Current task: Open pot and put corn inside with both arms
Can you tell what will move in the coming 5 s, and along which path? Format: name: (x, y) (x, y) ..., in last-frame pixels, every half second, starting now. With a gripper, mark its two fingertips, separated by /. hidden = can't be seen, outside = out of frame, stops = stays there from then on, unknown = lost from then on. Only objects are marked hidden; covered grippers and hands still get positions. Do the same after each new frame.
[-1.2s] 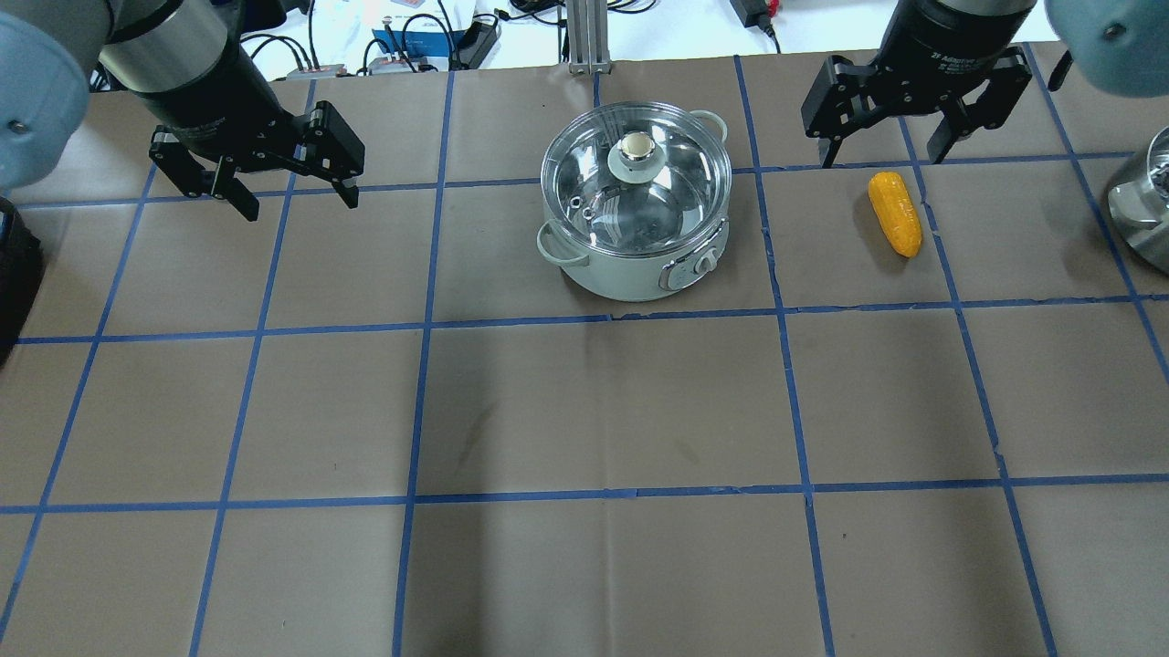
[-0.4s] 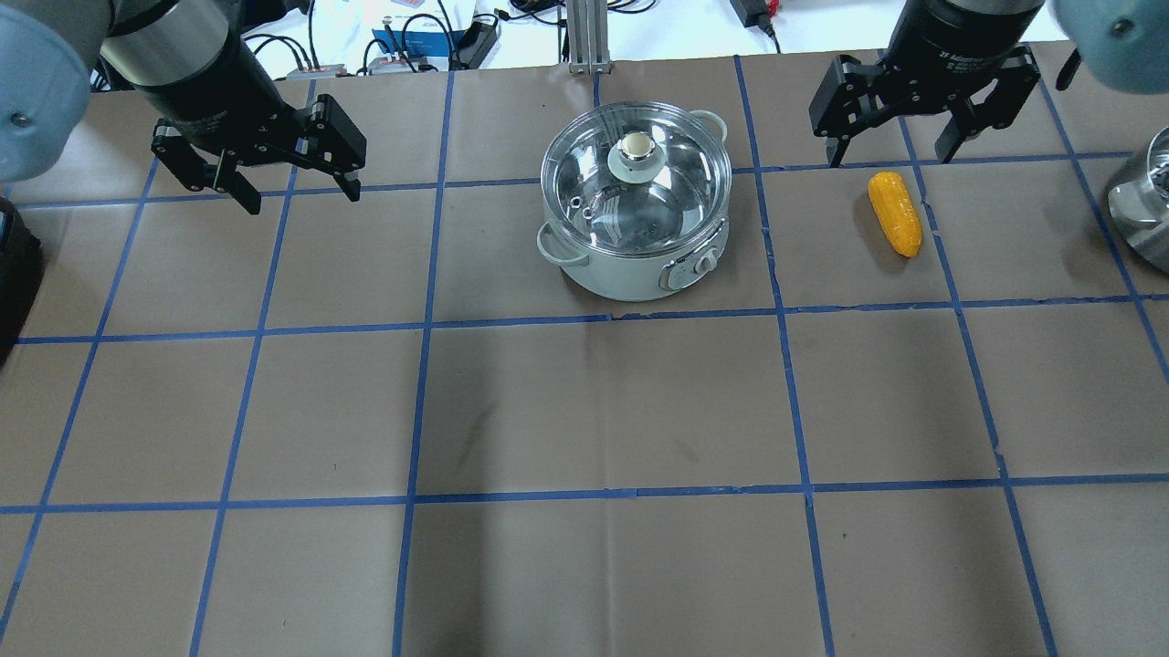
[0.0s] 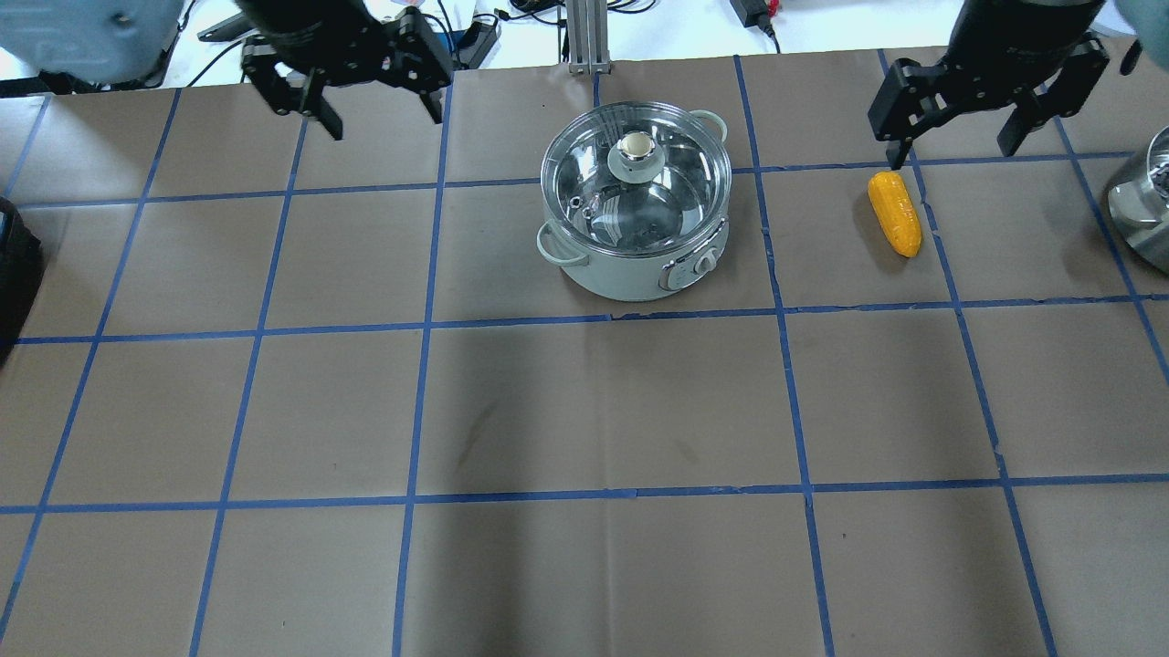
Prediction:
glass pot lid: (636, 177) (636, 177) (636, 177) (636, 177) (637, 177) (639, 177) (597, 155) (456, 166) (343, 207) (345, 229) (347, 231)
yellow corn cob: (895, 214) (895, 214) (895, 214) (895, 214) (895, 214) (895, 214) (907, 202) (872, 171) (740, 165) (644, 188) (639, 199)
robot's left gripper: (352, 132)/(443, 116) (560, 122)/(638, 101) (614, 149)/(685, 130) (612, 152)/(682, 136) (609, 159)/(676, 145) (621, 158)/(658, 151) (515, 115)/(554, 108) (335, 147)/(371, 144) (312, 209)/(342, 206) (314, 215)/(359, 210) (322, 196)/(383, 191)
robot's right gripper: (900, 161)/(1003, 149) (985, 158)/(1087, 146) (950, 166)/(1029, 158) (909, 199)/(970, 188) (884, 221)/(937, 212) (889, 216)/(913, 212) (910, 192)/(934, 188) (846, 146)/(875, 141) (678, 165)/(707, 164) (617, 193)/(644, 194) (617, 213)/(642, 212)

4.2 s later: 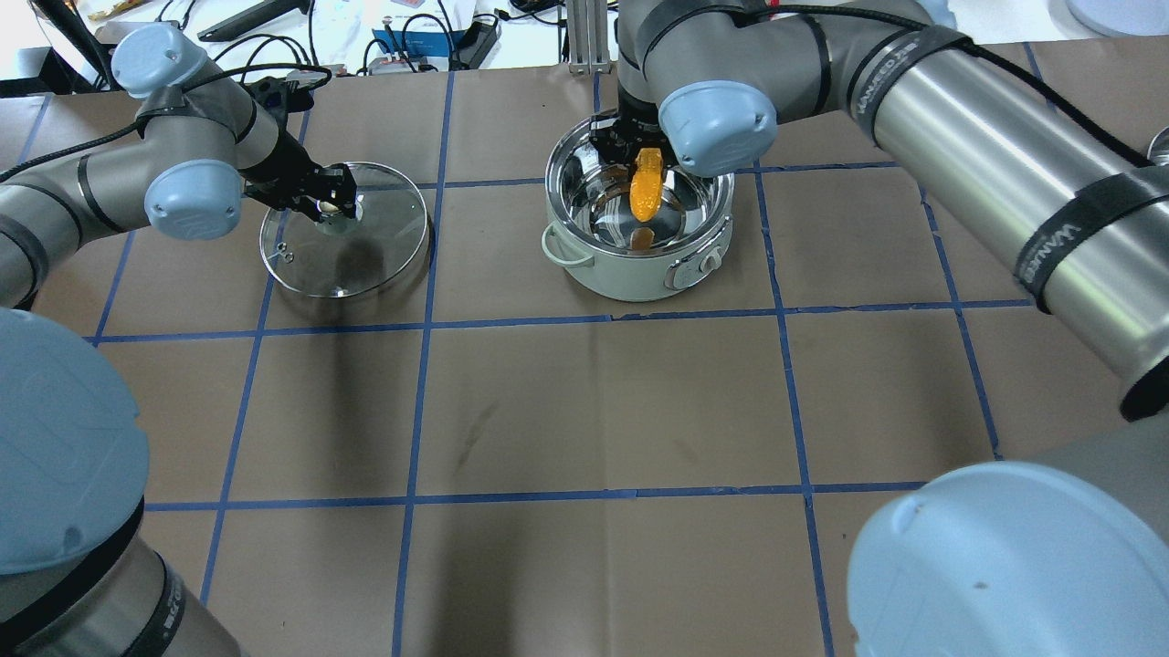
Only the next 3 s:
yellow corn cob: (647, 183) (642, 193) (637, 203) stops
robot's left gripper: (319, 214)/(350, 211) (307, 210)/(364, 204) (339, 181)/(406, 179) (318, 155)/(404, 158) (306, 167)/(398, 169) (296, 179)/(389, 181) (284, 207)/(379, 208)
robot's right gripper: (639, 175)/(667, 176) (611, 205)/(638, 205) (621, 218)/(646, 217) (610, 201)/(664, 199) (635, 154)/(712, 153) (743, 152)/(838, 154) (780, 179)/(877, 175)

